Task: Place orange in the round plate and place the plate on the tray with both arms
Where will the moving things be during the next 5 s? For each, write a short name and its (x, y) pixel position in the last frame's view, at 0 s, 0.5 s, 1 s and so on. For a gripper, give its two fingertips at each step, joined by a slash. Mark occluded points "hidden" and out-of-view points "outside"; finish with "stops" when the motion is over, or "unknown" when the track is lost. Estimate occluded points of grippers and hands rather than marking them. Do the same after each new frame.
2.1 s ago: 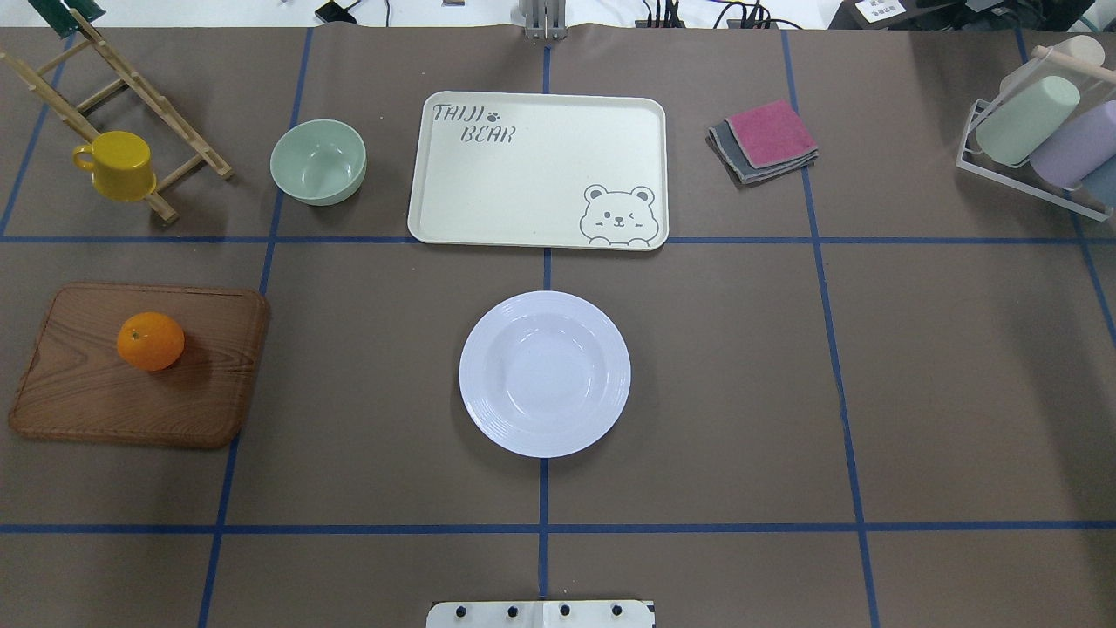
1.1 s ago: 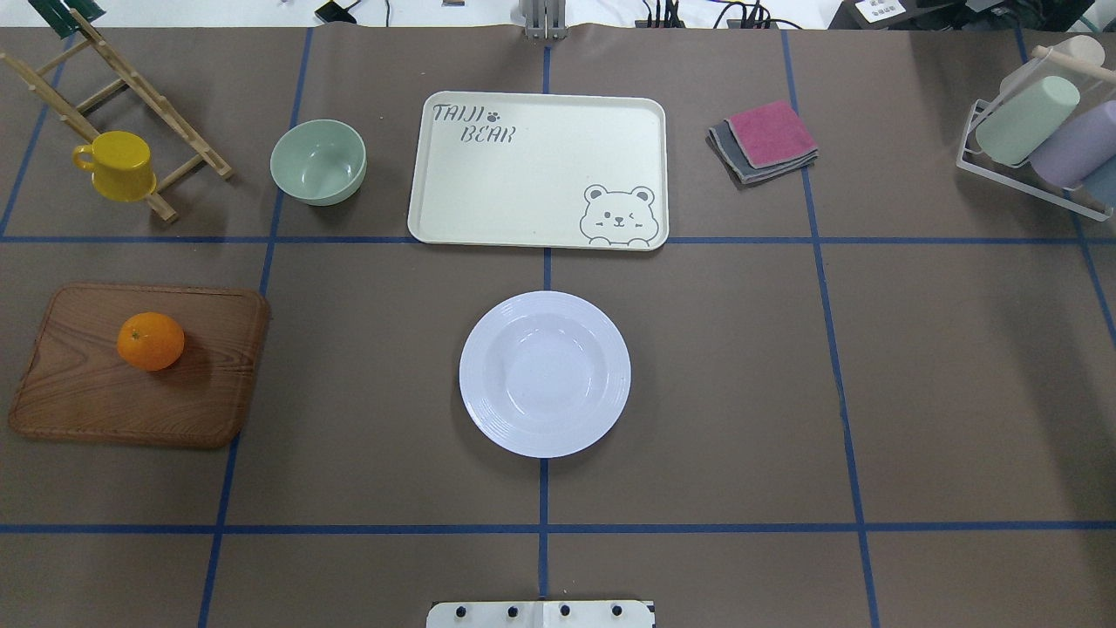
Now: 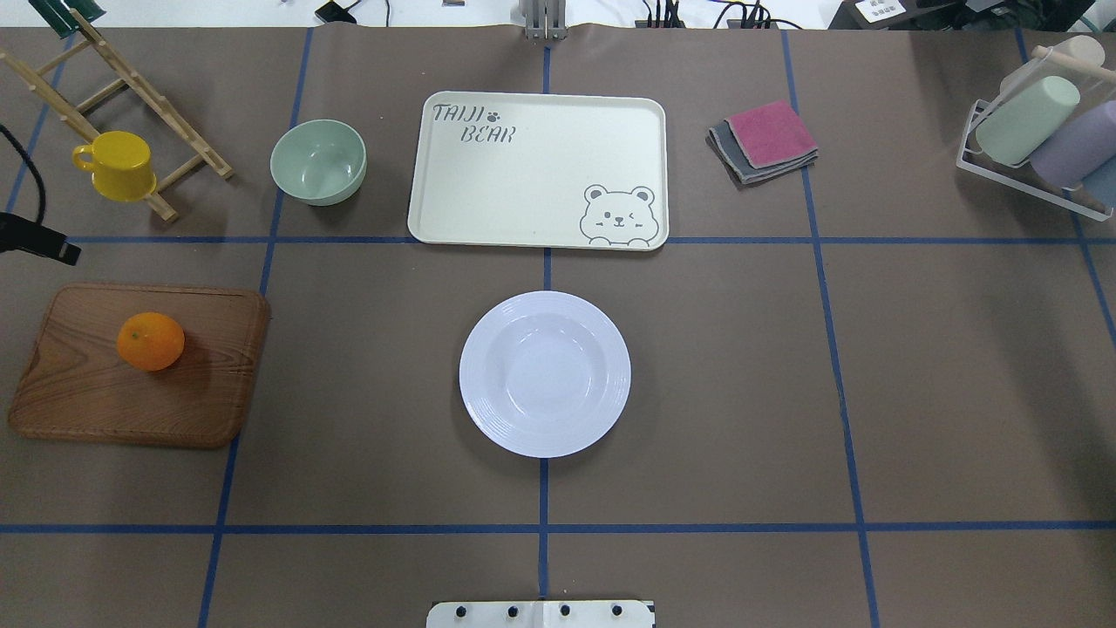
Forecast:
orange: (152, 342) (152, 342) (152, 342) (152, 342) (161, 335) (171, 328) (265, 324) (428, 343) (540, 361) (550, 360) (552, 366)
robot's left gripper: (6, 239)/(69, 256) (89, 294)/(151, 311) (110, 317)/(170, 335) (113, 327)/(172, 346) (126, 327)/(180, 345) (137, 322)/(183, 338) (234, 301)/(289, 310) (429, 356)/(486, 356) (518, 356)/(572, 352) (520, 358)/(576, 355) (488, 339)/(558, 341)

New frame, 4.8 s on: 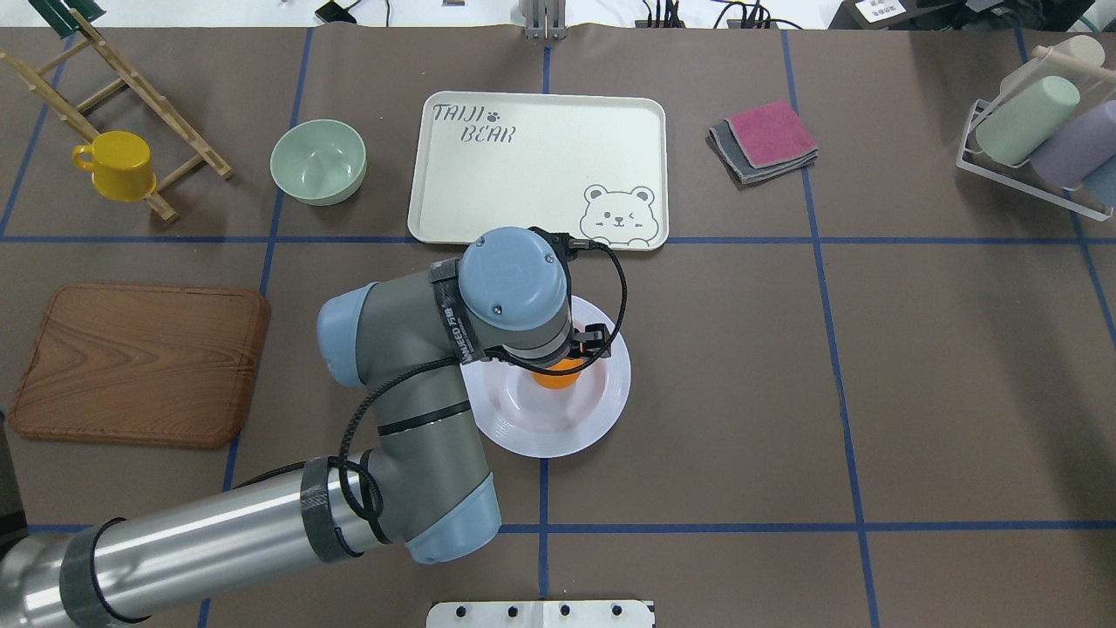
orange: (556, 363) (545, 371) (544, 372) (544, 372) (544, 372) (544, 372) (544, 372) (539, 355) (530, 331) (520, 322) (499, 282)
white round plate: (544, 373) (544, 373) (544, 373) (544, 373) (544, 373) (544, 373) (544, 373) (537, 365) (526, 352) (526, 342) (516, 299)
robot's left gripper: (513, 354)/(581, 354) (357, 293)/(430, 308) (66, 198)/(134, 235) outside outside outside outside stops
robot's right gripper: outside outside (964, 234)/(1025, 236) (788, 265)/(850, 289) (667, 336)/(722, 375) (591, 379)/(636, 422) (579, 388)/(623, 427) (578, 375)/(609, 403) (583, 368)/(595, 379) (581, 347)/(588, 353) (579, 308)/(580, 310)

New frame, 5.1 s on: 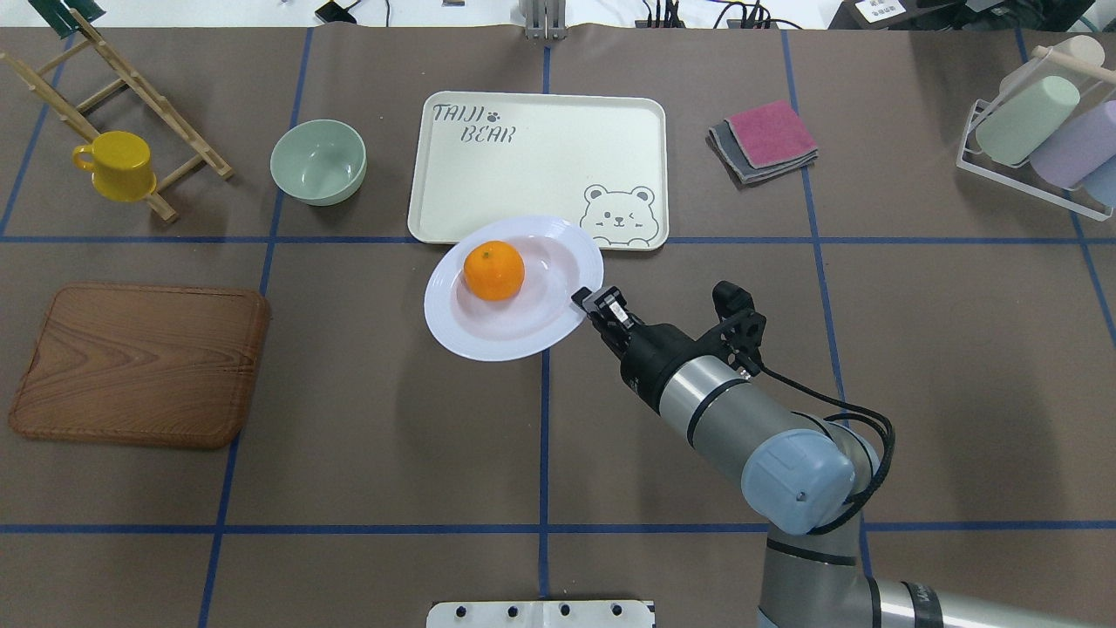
orange: (493, 270) (501, 197) (516, 159) (536, 143) (551, 141) stops
white round plate: (513, 288) (515, 212) (527, 175) (546, 161) stops
robot's right gripper: (577, 294)/(579, 296) (562, 222)/(563, 224) (589, 164)/(589, 167) (585, 153)/(596, 181) (580, 196)/(632, 227) (690, 166)/(759, 176) (892, 142)/(960, 133) (1103, 190)/outside outside outside outside

